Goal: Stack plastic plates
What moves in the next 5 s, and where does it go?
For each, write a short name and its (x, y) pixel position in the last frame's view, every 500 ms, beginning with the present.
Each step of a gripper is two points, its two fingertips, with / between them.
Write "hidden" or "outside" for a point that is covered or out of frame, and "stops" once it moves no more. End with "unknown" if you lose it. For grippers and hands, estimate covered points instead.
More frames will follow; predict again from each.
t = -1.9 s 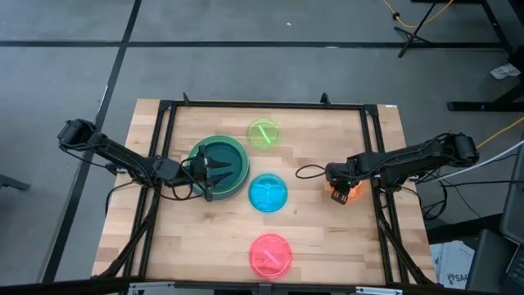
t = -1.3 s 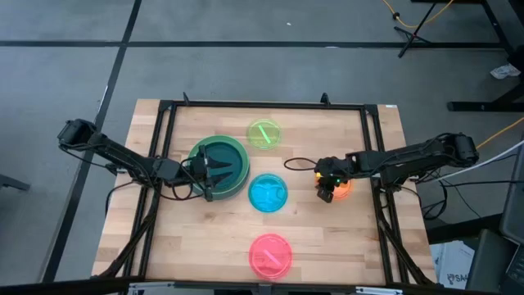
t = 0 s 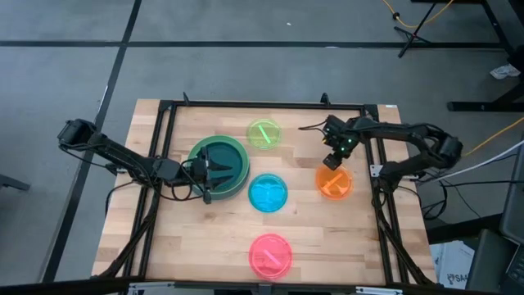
orange plastic plate: (334, 181) (334, 181) (322, 182) (316, 183) (311, 181) (305, 178) (289, 172) (273, 166) (262, 160) (254, 162) (246, 160)
robot's right gripper: (331, 165)/(336, 160) (328, 170)/(333, 165) (328, 168)/(328, 168) (324, 170)/(324, 170) (323, 171)/(323, 171) (315, 162)/(315, 162) (297, 158)/(297, 158) (286, 149)/(286, 149) (276, 147)/(276, 147) (268, 151)/(268, 151) (263, 146)/(263, 146)

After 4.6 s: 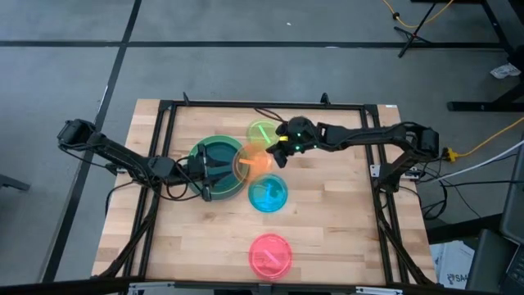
orange plastic plate: (252, 163) (244, 159) (235, 162) (226, 165) (221, 166) stops
robot's right gripper: (267, 151)/(267, 151) (259, 148)/(259, 147) (241, 149)/(241, 149) (235, 151)/(235, 151) (244, 149)/(247, 143) (268, 151)/(270, 145) (272, 161)/(274, 155) (275, 164)/(275, 156) (276, 162)/(276, 155) (273, 161)/(272, 149) (268, 152)/(267, 143)

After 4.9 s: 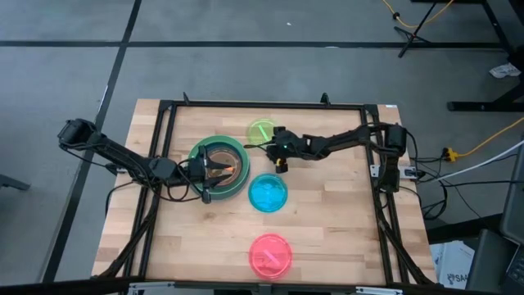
light green plastic plate: (264, 134) (263, 134) (263, 134) (262, 133) (264, 134) (262, 139) (254, 147) (243, 153) (228, 160) (221, 164) (221, 165)
robot's right gripper: (266, 154)/(266, 144) (269, 151)/(268, 144) (267, 149)/(267, 142) (268, 148)/(268, 145) (267, 147)/(267, 146) (264, 151)/(264, 151) (257, 157)/(257, 157) (250, 168)/(250, 168) (233, 174)/(233, 174) (227, 179)/(227, 179) (228, 178)/(227, 177)

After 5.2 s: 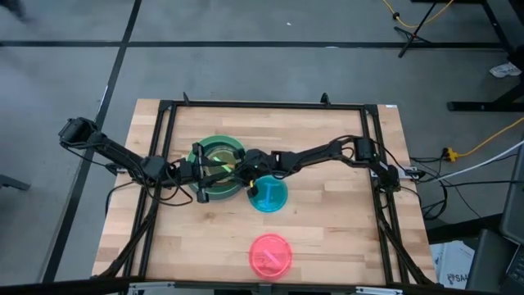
blue plastic plate: (268, 193) (268, 193) (268, 193) (268, 193) (268, 193) (267, 193) (267, 192) (268, 188) (269, 178) (267, 167) (256, 161)
robot's right gripper: (229, 180)/(227, 175) (244, 185)/(242, 181) (268, 197)/(267, 195) (288, 202)/(288, 201) (287, 201)/(286, 199) (286, 210)/(282, 199) (282, 207)/(279, 200) (281, 202)/(280, 201) (280, 193)/(279, 193) (276, 183)/(276, 183) (264, 177)/(264, 176)

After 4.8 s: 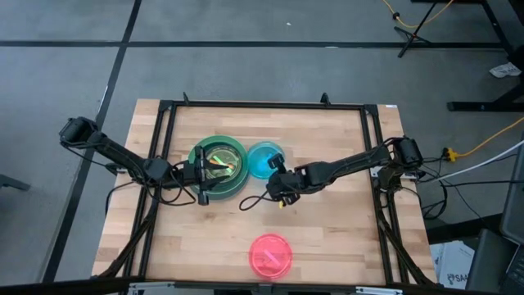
blue plastic plate: (265, 160) (242, 162) (225, 167) (223, 167) stops
robot's left gripper: (229, 168)/(230, 175) (229, 168)/(230, 175) (229, 168)/(230, 176) (229, 168)/(230, 176) (229, 168)/(230, 176) (229, 168)/(230, 176) (230, 170)/(230, 177) (230, 170)/(230, 178) (230, 178)/(229, 185) (234, 192)/(233, 200) (238, 195)/(237, 202)
robot's right gripper: (273, 177)/(273, 176) (254, 177)/(253, 177) (235, 179)/(235, 179) (233, 180)/(232, 180) (230, 180)/(230, 180) (230, 178)/(229, 176) (233, 180)/(232, 172) (269, 197)/(267, 188) (280, 221)/(278, 212) (277, 236)/(276, 227) (274, 237)/(274, 229)

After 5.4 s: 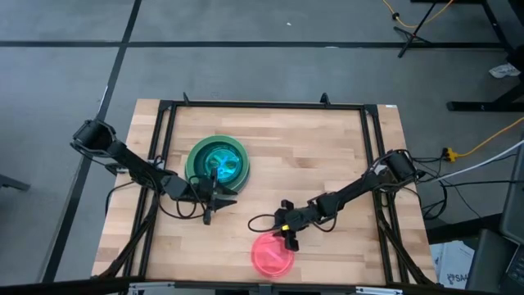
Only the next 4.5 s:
pink plastic plate: (273, 254) (274, 246) (273, 235) (263, 211) (251, 191) (236, 177) (222, 163) stops
robot's left gripper: (238, 194)/(237, 201) (238, 194)/(237, 201) (238, 193)/(237, 200) (234, 190)/(233, 198) (230, 186)/(229, 194) (230, 184)/(229, 192) (230, 184)/(229, 192) (230, 184)/(229, 192) (230, 185)/(229, 193) (235, 166)/(235, 174)
robot's right gripper: (274, 238)/(274, 232) (274, 235)/(274, 234) (271, 215)/(271, 215) (265, 192)/(265, 192) (257, 166)/(257, 166) (247, 142)/(247, 142) (231, 138)/(231, 138) (230, 143)/(231, 143) (231, 146)/(233, 140) (267, 153)/(267, 145)

